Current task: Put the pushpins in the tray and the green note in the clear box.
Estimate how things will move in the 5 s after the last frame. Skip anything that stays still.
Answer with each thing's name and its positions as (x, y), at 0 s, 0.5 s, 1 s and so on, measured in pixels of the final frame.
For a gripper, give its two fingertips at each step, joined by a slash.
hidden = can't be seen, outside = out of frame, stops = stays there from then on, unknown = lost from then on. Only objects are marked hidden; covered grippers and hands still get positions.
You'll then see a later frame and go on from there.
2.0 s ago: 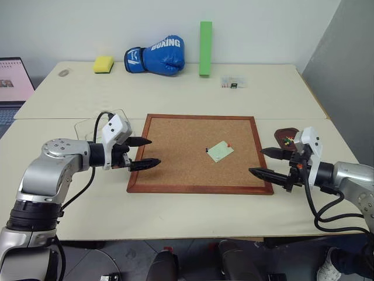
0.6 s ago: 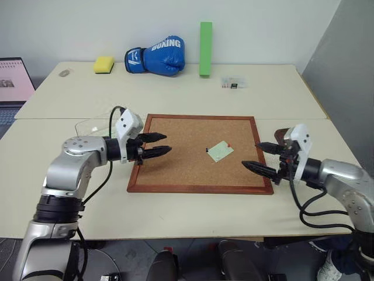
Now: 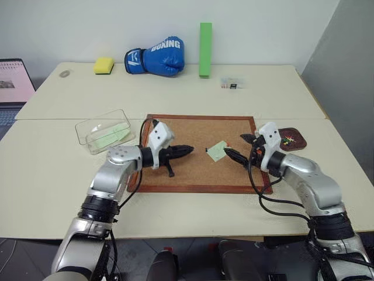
red pushpin: (228, 145) (228, 145) (227, 145) (227, 145) hidden hidden hidden hidden (295, 136) stops
left gripper: (192, 148)/(194, 149) (193, 157)/(195, 159) (193, 157)/(195, 159) (193, 157)/(195, 159) (193, 157)/(195, 159) (193, 158)/(194, 160) stops
right gripper: (240, 136)/(224, 149) (233, 138)/(216, 148) (228, 140)/(217, 146) (226, 142)/(224, 144) (234, 124)/(233, 125) (260, 127)/(259, 128) (285, 133)/(284, 135) (299, 128)/(288, 126) (295, 106)/(277, 109) (227, 143)/(216, 159) (216, 156)/(207, 170)

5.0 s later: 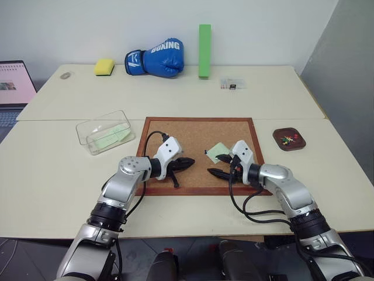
white pushpin: (216, 160) (216, 160) (214, 153) hidden hidden hidden hidden hidden hidden (280, 133) (280, 133)
right gripper: (216, 156)/(207, 170) (214, 156)/(211, 162) (224, 141)/(223, 143) (270, 111)/(268, 112) (277, 126)/(276, 127) (273, 133)/(271, 134) (279, 129)/(272, 131) (281, 118)/(266, 117) (240, 114)/(226, 124) (208, 143)/(198, 158) (203, 149)/(195, 159)

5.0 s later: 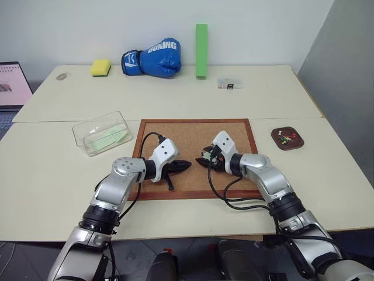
green paper note: (215, 154) hidden (215, 149) (221, 138) (224, 130) (220, 129) (219, 129) (220, 131) (224, 137) (229, 145) (228, 148)
left gripper: (190, 162)/(192, 164) (190, 162)/(192, 164) (193, 158)/(195, 161) (200, 148)/(204, 153) (208, 139)/(216, 147) (211, 131)/(222, 139) (215, 131)/(223, 136) (218, 135)/(220, 136) (222, 141)/(224, 142) (226, 148)/(228, 149) (225, 150)/(227, 152)
right gripper: (203, 149)/(195, 159) (201, 150)/(197, 154) (203, 138)/(201, 140) (212, 124)/(210, 125) (215, 113)/(214, 115) (212, 112)/(210, 114) (211, 111)/(209, 113) (219, 111)/(217, 112) (251, 107)/(249, 109) (289, 108)/(288, 110) (295, 121)/(293, 122)

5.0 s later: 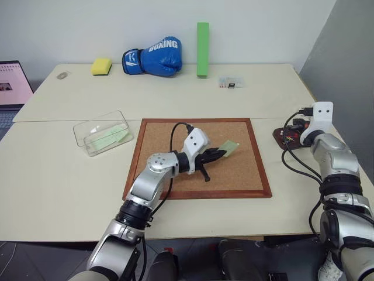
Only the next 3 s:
green paper note: (228, 148) (226, 150) (226, 149) (226, 148) (212, 134) (119, 106) (111, 112)
left gripper: (225, 150)/(227, 152) (223, 152)/(225, 153) (223, 151)/(225, 152) (223, 150)/(225, 151) (208, 136)/(210, 138) (119, 109)/(120, 110) (108, 113)/(113, 112)
right gripper: (295, 121)/(293, 122) (291, 129)/(289, 130) (294, 115)/(287, 117) (298, 102)/(285, 105) (277, 104)/(264, 108) (212, 122)/(203, 136) (204, 124)/(195, 139)

